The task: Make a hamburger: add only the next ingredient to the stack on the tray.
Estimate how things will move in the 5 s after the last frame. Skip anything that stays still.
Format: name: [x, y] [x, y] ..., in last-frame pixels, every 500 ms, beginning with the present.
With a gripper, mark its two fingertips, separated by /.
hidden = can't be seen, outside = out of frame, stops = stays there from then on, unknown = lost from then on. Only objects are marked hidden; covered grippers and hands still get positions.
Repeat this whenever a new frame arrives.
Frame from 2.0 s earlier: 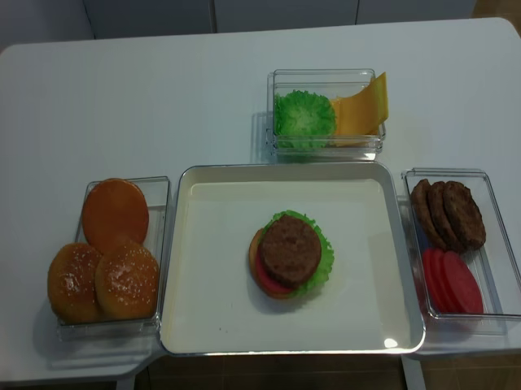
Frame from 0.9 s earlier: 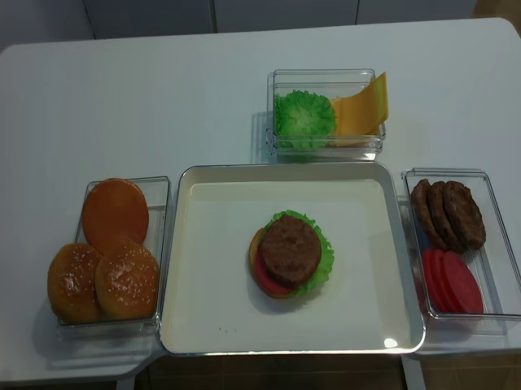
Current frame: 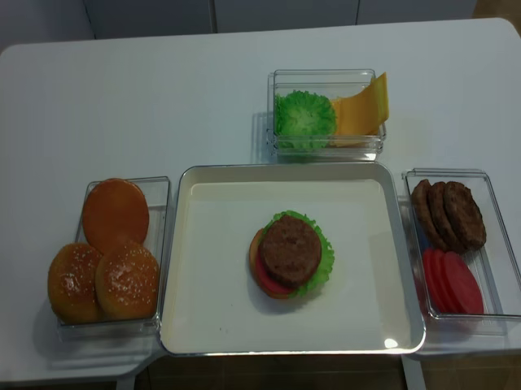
black robot gripper: outside outside outside [438, 91]/[457, 104] [411, 80]/[431, 90] [378, 68]/[400, 74] [376, 76]/[395, 81] [375, 83]/[392, 87] [375, 84]/[392, 88] [375, 86]/[392, 90] [378, 82]/[392, 85]

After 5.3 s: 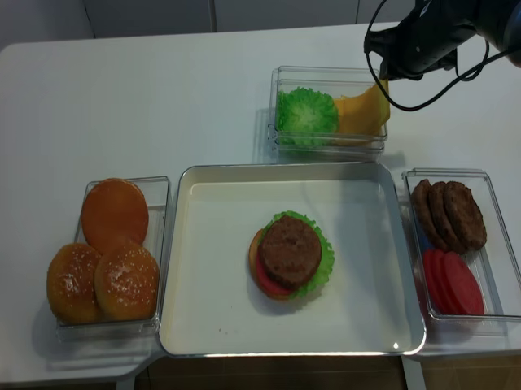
yellow cheese slice: [366, 110] [366, 110] [366, 110] [368, 107] [370, 105] [384, 85] [392, 79] [401, 83] [404, 85] [402, 106] [379, 144]
black robot gripper: [381, 78]/[391, 80] [379, 79]/[388, 80] [379, 80]/[387, 82] [380, 74]/[387, 75] [381, 67]/[388, 68] [386, 45]/[394, 47] [392, 36]/[400, 37] [400, 36]/[407, 38] [401, 35]/[408, 37] [396, 56]/[403, 58] [369, 96]/[376, 97]

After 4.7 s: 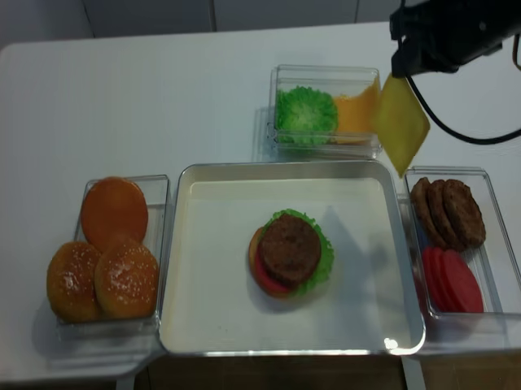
yellow cheese slice: [401, 124] [362, 159] [322, 195] [282, 231] [284, 237] [287, 243] [293, 242] [298, 243] [301, 248] [302, 244] [302, 243]
black robot gripper: [393, 75]/[401, 76] [350, 112]/[357, 114] [306, 149]/[314, 151] [263, 186]/[271, 188] [271, 194]/[279, 195] [281, 200]/[289, 201] [288, 201]/[296, 202] [295, 204]/[303, 203] [297, 205]/[304, 204] [298, 202]/[306, 201] [294, 201]/[308, 200]

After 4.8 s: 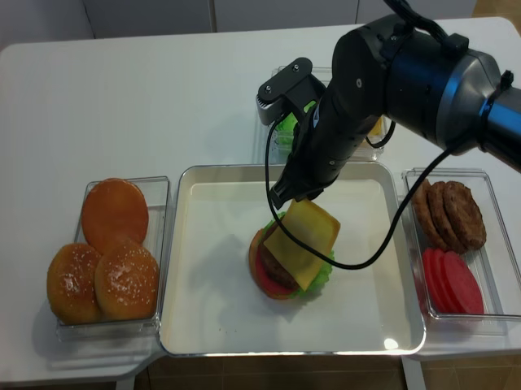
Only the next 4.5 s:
black robot gripper: [296, 200]/[306, 199] [292, 201]/[309, 201] [287, 191]/[309, 199] [370, 163]/[397, 165] [445, 163]/[473, 164] [494, 254]/[513, 267] outside outside outside outside

